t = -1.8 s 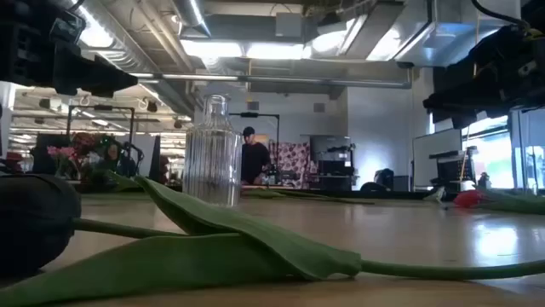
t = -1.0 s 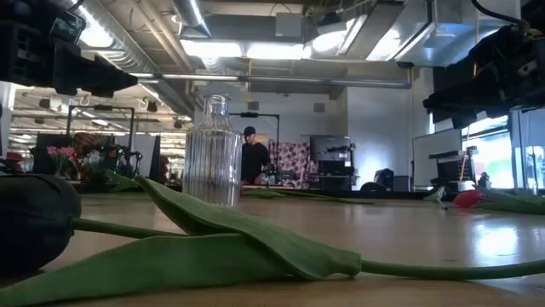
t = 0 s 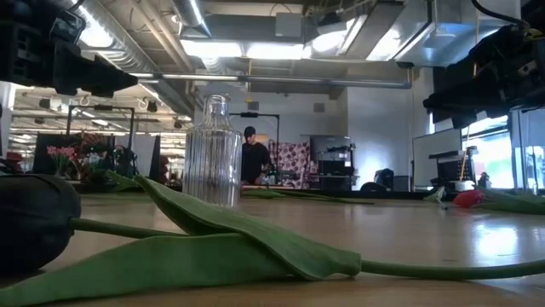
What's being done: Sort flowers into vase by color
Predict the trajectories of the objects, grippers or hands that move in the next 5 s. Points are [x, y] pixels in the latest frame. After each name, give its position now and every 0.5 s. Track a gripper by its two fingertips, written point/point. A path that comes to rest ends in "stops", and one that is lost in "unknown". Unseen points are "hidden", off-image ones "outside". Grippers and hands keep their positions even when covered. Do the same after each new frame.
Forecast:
dark tulip with green leaves: [126, 184] [126, 184] [126, 184] [126, 184] [126, 184] [126, 184] [126, 184] [147, 152] hidden hidden [197, 21]
left gripper: [137, 79]/[136, 83] [134, 64]/[136, 69] [136, 17]/[139, 37] [173, 46]/[169, 64] [165, 105]/[155, 114] [139, 158]/[128, 158] [140, 177]/[134, 177] [165, 158]/[161, 159] outside outside outside
right gripper: [424, 105]/[424, 101] [424, 105]/[424, 101] [424, 105]/[424, 101] [424, 105]/[424, 101] [424, 105]/[424, 101] [423, 105]/[423, 102] [419, 106]/[419, 102] [419, 106]/[419, 102] [418, 107]/[418, 103] [415, 101]/[415, 97] [416, 78]/[417, 72]

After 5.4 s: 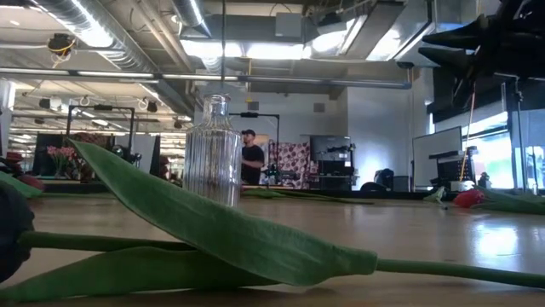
dark tulip with green leaves: [223, 38] [214, 48] [205, 45] [202, 41] stops
left gripper: outside outside outside outside [203, 7]/[196, 14] [184, 3]/[176, 17] [128, 2]/[123, 14] [63, 3]/[62, 9] [45, 18]/[45, 22] [43, 27]/[44, 32] outside
right gripper: [418, 50]/[422, 38] [406, 59]/[412, 46] [376, 33]/[380, 22] [363, 20]/[366, 3] [365, 32]/[371, 3] [360, 45]/[368, 19] [311, 66]/[322, 27] [252, 88]/[265, 33] [188, 182]/[164, 153] [172, 271]/[160, 259] outside

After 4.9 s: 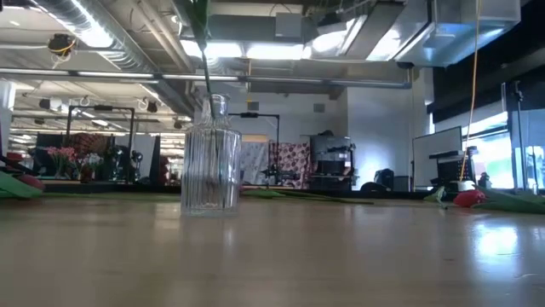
black tulip: hidden [260, 26] [246, 31] [225, 38] [219, 38] [219, 38] [223, 40] [228, 41] [233, 43] [265, 45] [268, 46]

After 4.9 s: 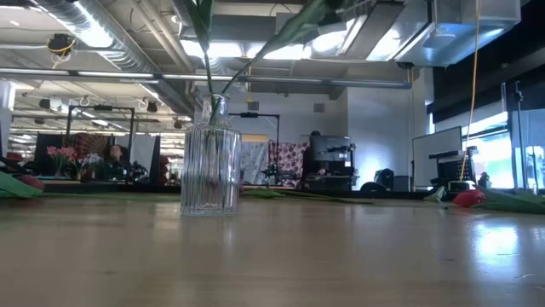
ribbed clear glass vase: [212, 159] [212, 159] [212, 159] [212, 159] [212, 159] [212, 159] [212, 159] [212, 160] [206, 160] [189, 160] [183, 160]
black tulip: [268, 46] [268, 44] [268, 46] [268, 46] [268, 46] [268, 46] [268, 46] [268, 46] [265, 45] [258, 46] [249, 45]
dark tulip with green leaves: [204, 41] [204, 41] [204, 41] [204, 41] [204, 41] [204, 41] [204, 41] [203, 41] [199, 41] [184, 42] [178, 42]
white tulip: [436, 197] [436, 197] [436, 197] [436, 197] [411, 193] [346, 122] [312, 41] hidden [212, 36] [210, 42] [203, 41]
right gripper: outside [365, 96]/[397, 97] [419, 180]/[451, 177] [427, 191]/[443, 192] [410, 186]/[417, 186] [353, 136]/[358, 137] outside outside outside outside outside

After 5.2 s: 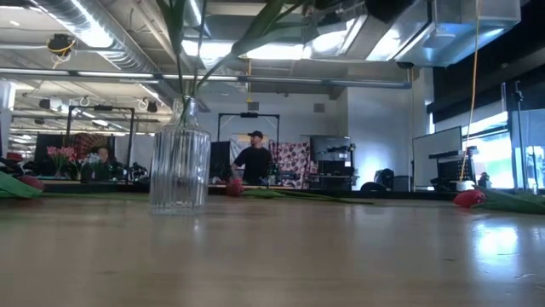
white tulip: [200, 41] [200, 38] [192, 37] [184, 40] [195, 44] [198, 47] [196, 47] [192, 45] [183, 41] stops
right gripper: outside outside outside [230, 10]/[237, 13] [231, 16]/[238, 19] [231, 16]/[238, 19] [233, 21]/[239, 24] [234, 17]/[242, 25] outside [294, 96]/[307, 106] [302, 157]/[313, 162]

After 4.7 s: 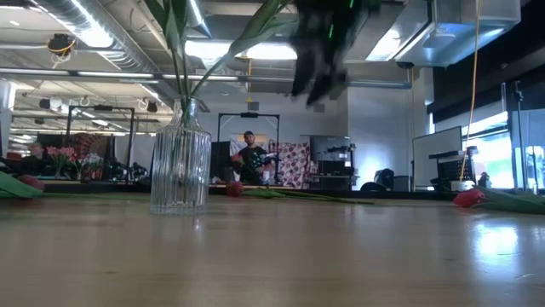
orange-red tulip: [277, 194] [277, 194] [300, 193] [370, 179] [380, 203] stops
red tulip: [272, 192] [272, 192] [296, 191] [365, 178] [370, 200] [370, 200] [328, 136] [351, 9] hidden hidden hidden
right gripper: [294, 96]/[307, 106] [308, 199]/[316, 199] [336, 189]/[340, 189] [391, 165]/[397, 165] [343, 170]/[359, 174] [336, 197]/[341, 197] [311, 140]/[315, 140] outside outside outside outside

